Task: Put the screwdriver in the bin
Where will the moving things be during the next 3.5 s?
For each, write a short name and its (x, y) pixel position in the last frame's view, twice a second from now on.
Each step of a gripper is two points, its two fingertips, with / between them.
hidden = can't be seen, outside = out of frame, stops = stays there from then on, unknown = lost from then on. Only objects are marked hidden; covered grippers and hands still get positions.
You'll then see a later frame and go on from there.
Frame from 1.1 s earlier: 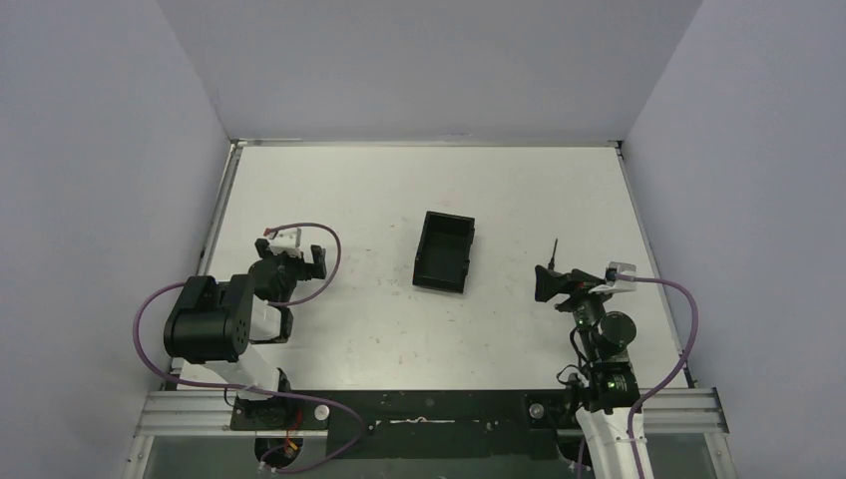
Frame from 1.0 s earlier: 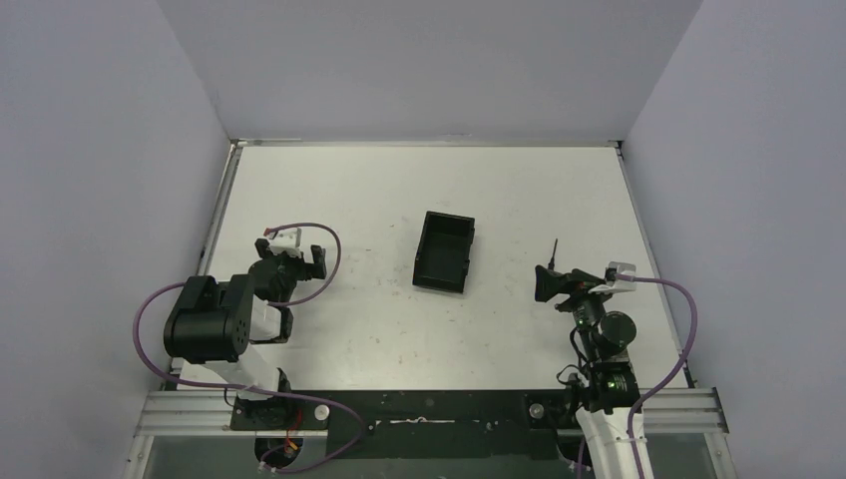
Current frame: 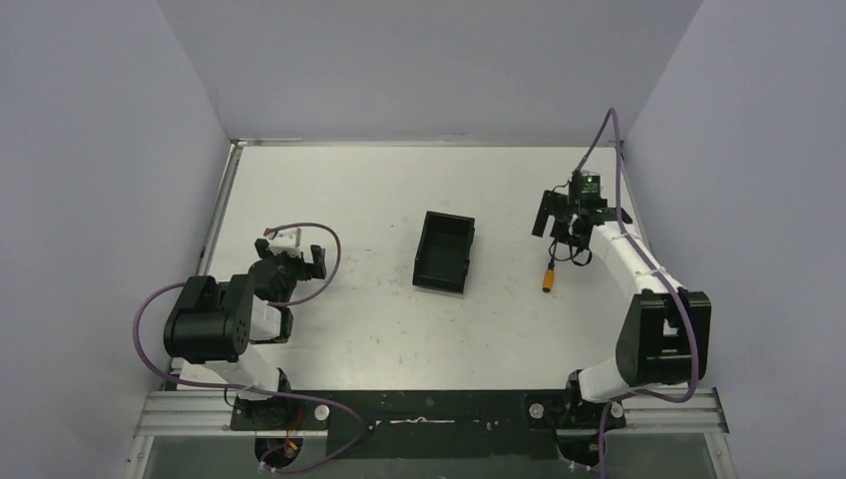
orange-handled screwdriver: (551, 266) (551, 266) (561, 226) (525, 209) (448, 238) (446, 250) (446, 258) (446, 259)
right gripper: (537, 234)/(591, 245) (539, 266)/(565, 272) (555, 234)/(563, 236) (519, 220)/(529, 220) (446, 246)/(456, 243) (444, 255)/(454, 252) (430, 242)/(480, 237) (487, 248)/(547, 249)

